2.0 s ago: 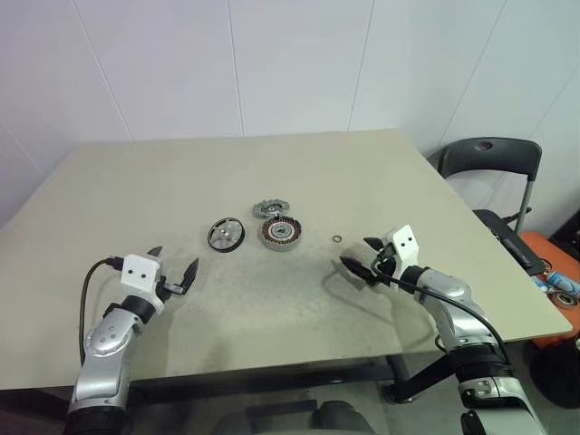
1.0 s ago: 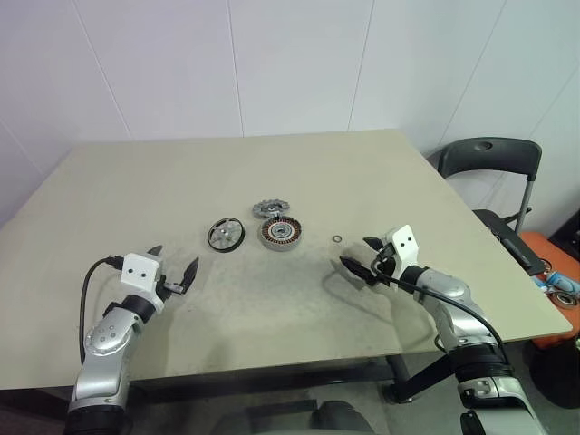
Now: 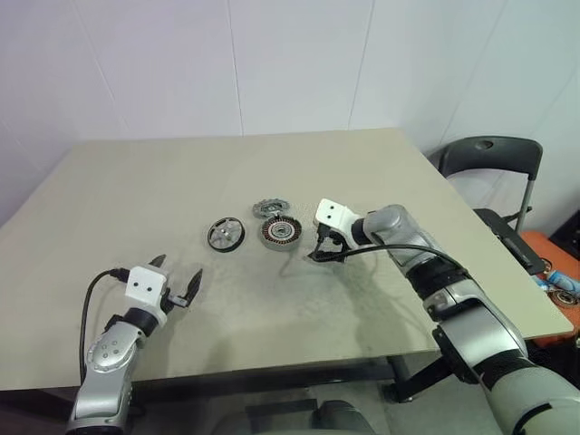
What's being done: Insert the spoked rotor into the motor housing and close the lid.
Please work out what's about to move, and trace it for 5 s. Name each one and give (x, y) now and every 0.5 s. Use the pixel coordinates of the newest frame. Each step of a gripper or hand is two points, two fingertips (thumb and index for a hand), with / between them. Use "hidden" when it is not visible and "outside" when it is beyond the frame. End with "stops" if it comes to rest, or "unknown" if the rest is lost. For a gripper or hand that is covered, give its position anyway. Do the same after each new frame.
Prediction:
motor housing with copper coils: (280, 233) (283, 231) (286, 229) (281, 242) (275, 271) (272, 274) stops
gray motor lid: (271, 208) (286, 202) (301, 195) (290, 214) (285, 239) stops
left gripper: (166, 255)/(202, 267) (164, 254)/(201, 267) (162, 254)/(200, 267) (163, 252)/(200, 265) (166, 248)/(203, 262) (167, 246)/(204, 260) (168, 245)/(205, 258) (178, 252)/(214, 266) stops
right gripper: (307, 256)/(321, 232) (298, 251)/(308, 230) (288, 247)/(295, 229) (280, 258)/(286, 243) (278, 287)/(285, 272) (273, 295)/(277, 268) (280, 279)/(288, 247) (327, 233)/(347, 214) (333, 246)/(344, 234) (328, 246)/(340, 233) (323, 245)/(336, 231)

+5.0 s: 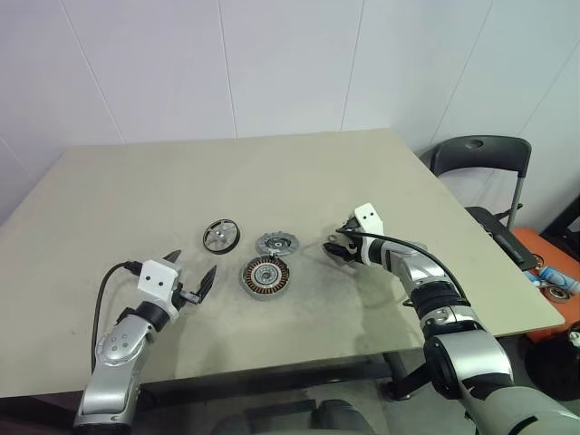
small metal ring: (332, 238) (331, 238) (315, 243) (298, 247) (283, 262) (271, 274) (271, 274) (271, 274) (271, 274) hidden (271, 274)
right gripper: (323, 245)/(336, 231) (325, 243)/(332, 234) (312, 247)/(316, 239) (297, 253)/(299, 243) (282, 264)/(285, 257) (269, 274)/(274, 268) (269, 275)/(274, 269) (270, 275)/(274, 270) (269, 276)/(274, 268) (261, 278)/(273, 248) (273, 257)/(276, 253)

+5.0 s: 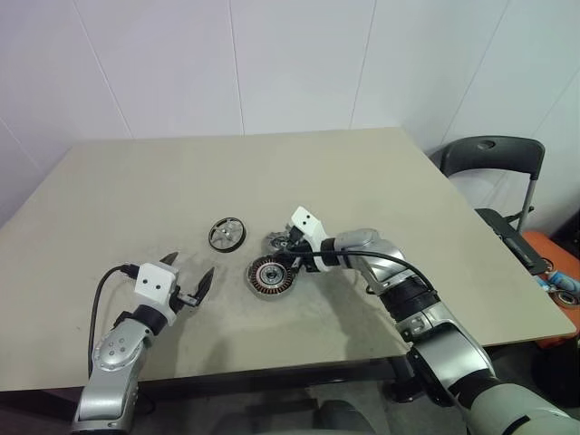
spoked rotor: (226, 235) (226, 235) (226, 235) (226, 235) (226, 235) (226, 235) (226, 235) (230, 233) (233, 232) stops
left gripper: (178, 252)/(214, 266) (178, 253)/(215, 266) (178, 253)/(215, 267) (178, 253)/(215, 267) (178, 253)/(215, 267) (179, 251)/(216, 266) (201, 263)/(233, 268) (223, 256)/(250, 250) (227, 249)/(255, 240) (231, 243)/(251, 234) (233, 237)/(244, 230)
right gripper: (273, 257)/(276, 253) (266, 273)/(270, 268) (269, 275)/(273, 270) (266, 264)/(269, 259) (268, 271)/(271, 266) (271, 245)/(274, 240) (291, 260)/(298, 236) (289, 267)/(297, 235) (288, 266)/(296, 234) stops

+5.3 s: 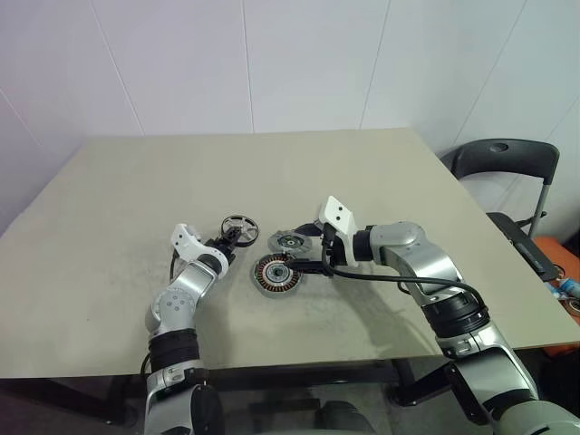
spoked rotor: (239, 231) (249, 237) (259, 245) (276, 259) (277, 265) (278, 271) stops
left gripper: (235, 233)/(240, 228) (240, 243)/(244, 239) (249, 254)/(252, 249) (265, 266)/(268, 260) (270, 266)/(273, 260) (275, 266)/(278, 260) (215, 242)/(237, 254) (187, 228)/(218, 248) (187, 231)/(219, 252) (193, 241)/(223, 264) (201, 250)/(228, 275)
right gripper: (285, 264)/(294, 230) (294, 264)/(304, 231) (307, 265)/(317, 232) (316, 266)/(325, 233) (315, 266)/(325, 233) (314, 266)/(324, 234) (295, 256)/(302, 236) (283, 261)/(287, 254) (286, 266)/(290, 261) (298, 283)/(297, 254) (310, 298)/(300, 249)

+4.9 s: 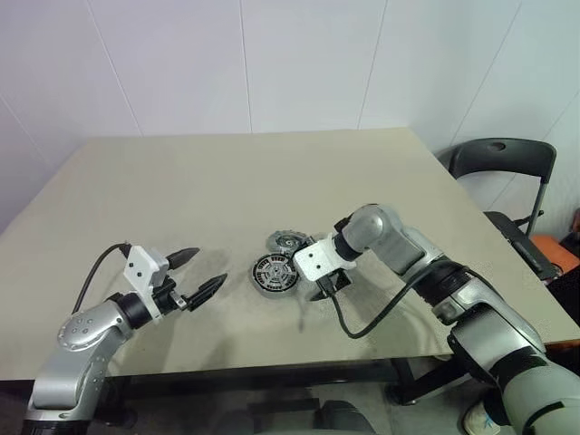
motor housing with copper coils: (275, 275) (274, 275) (277, 268) (278, 266) (278, 266) (278, 266) (283, 269) (290, 273) stops
gray motor lid: (289, 242) (288, 243) (314, 257) (322, 264) (324, 266) (324, 266) (324, 264) hidden (288, 239) (288, 239) hidden
spoked rotor: (275, 273) (274, 273) (277, 265) (278, 263) (278, 264) (278, 264) (283, 267) (290, 271) stops
right gripper: (309, 300)/(304, 247) (306, 289)/(293, 257) (294, 282)/(292, 263) (293, 290)/(295, 263) (306, 295)/(309, 260) (336, 291)/(337, 256) (349, 291)/(348, 254) (337, 294)/(333, 255) (324, 299)/(314, 256) (320, 293)/(309, 260) (311, 289)/(304, 266)
human hand: outside (574, 249)/(562, 244) (566, 253)/(551, 248) (538, 228)/(520, 222) (469, 226)/(444, 214) (346, 267)/(308, 245) (305, 273)/(263, 272) (361, 231)/(330, 250) (489, 206)/(471, 202) outside outside

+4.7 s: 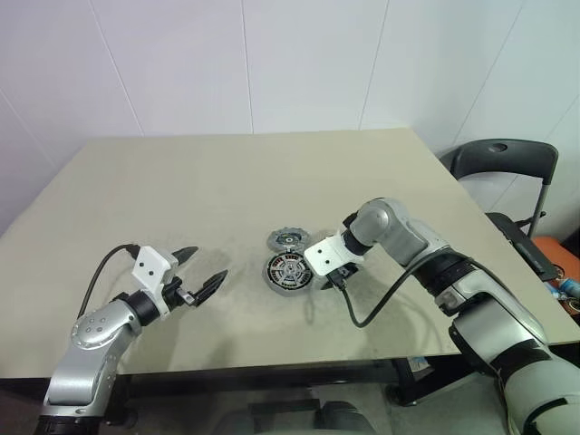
motor housing with copper coils: (289, 273) (285, 273) (281, 274) (280, 277) (280, 277) (279, 277) stops
gray motor lid: (288, 239) hidden hidden (314, 255) (314, 255) (312, 255) (311, 255) (308, 254) (306, 248) (299, 241) (287, 240)
spoked rotor: (289, 271) (285, 271) (281, 271) (281, 274) (280, 275) (279, 275) stops
left gripper: (198, 247)/(227, 269) (199, 245)/(228, 267) (199, 244)/(229, 266) (201, 245)/(230, 266) (202, 245)/(231, 267) (204, 245)/(233, 267) (205, 244)/(234, 267) (203, 241)/(232, 263) (201, 238)/(230, 261) (199, 237)/(229, 260) (196, 236)/(226, 257)
right gripper: (320, 289)/(308, 264) (305, 289)/(301, 267) (291, 288)/(295, 271) (296, 281)/(301, 251) (310, 268)/(320, 252) (312, 265)/(324, 263) (310, 257)/(323, 267) (310, 243)/(323, 260) (304, 232)/(318, 254) (297, 226)/(308, 244) (284, 237)/(294, 249)

